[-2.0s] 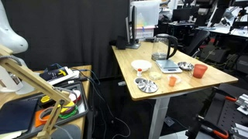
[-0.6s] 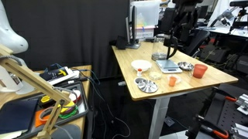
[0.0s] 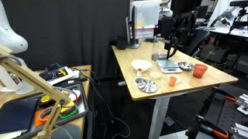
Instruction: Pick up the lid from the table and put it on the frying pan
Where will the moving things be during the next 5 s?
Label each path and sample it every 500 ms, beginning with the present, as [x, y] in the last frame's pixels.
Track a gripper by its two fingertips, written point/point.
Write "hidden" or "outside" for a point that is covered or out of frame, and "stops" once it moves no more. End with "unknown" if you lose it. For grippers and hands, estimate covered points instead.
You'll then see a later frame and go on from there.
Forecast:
gripper: [181, 42]/[168, 49] [169, 55]/[157, 62] [164, 61]/[152, 68] [164, 61]/[152, 68] [158, 63]/[146, 69] [150, 75]/[137, 78] [150, 77]/[138, 81] [153, 79]/[143, 84] [153, 82]/[143, 87] [150, 82]/[140, 86] [151, 84]/[141, 88]

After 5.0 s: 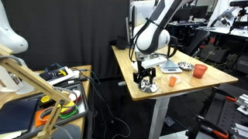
round silver metal lid: [148, 86] [146, 87] [145, 88] [144, 84] [145, 74] [159, 62] [169, 56] [169, 57] [174, 57] [181, 56] [188, 56]
gripper: [151, 84]/[141, 88] [147, 85]/[143, 87] [145, 86]/[145, 87] [144, 85]/[144, 85] [145, 75]/[145, 75] [158, 56]/[158, 56] [169, 56]/[169, 56] [169, 56]/[169, 56] [176, 56]/[175, 56] [189, 55]/[189, 55] [190, 55]/[190, 55]

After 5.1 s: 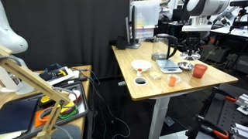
round silver metal lid: [190, 56] [189, 58] [189, 59] [188, 61] [187, 62] [186, 64] [186, 65] [186, 65] [185, 65] [185, 64] [183, 64]
gripper: [190, 55]/[190, 55] [188, 54]/[188, 54] [189, 58]/[188, 58] [188, 59]/[188, 59] [188, 62]/[188, 62] [187, 62]/[186, 62] [187, 64]/[187, 64] [187, 64]/[186, 64] [186, 64]/[186, 64] [186, 64]/[185, 64] [187, 64]/[183, 63]

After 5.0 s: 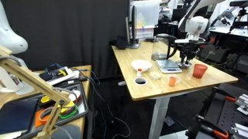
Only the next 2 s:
gripper: [187, 64]/[183, 63] [189, 64]/[181, 62] [190, 62]/[182, 59] [193, 57]/[184, 54] [196, 55]/[187, 53]

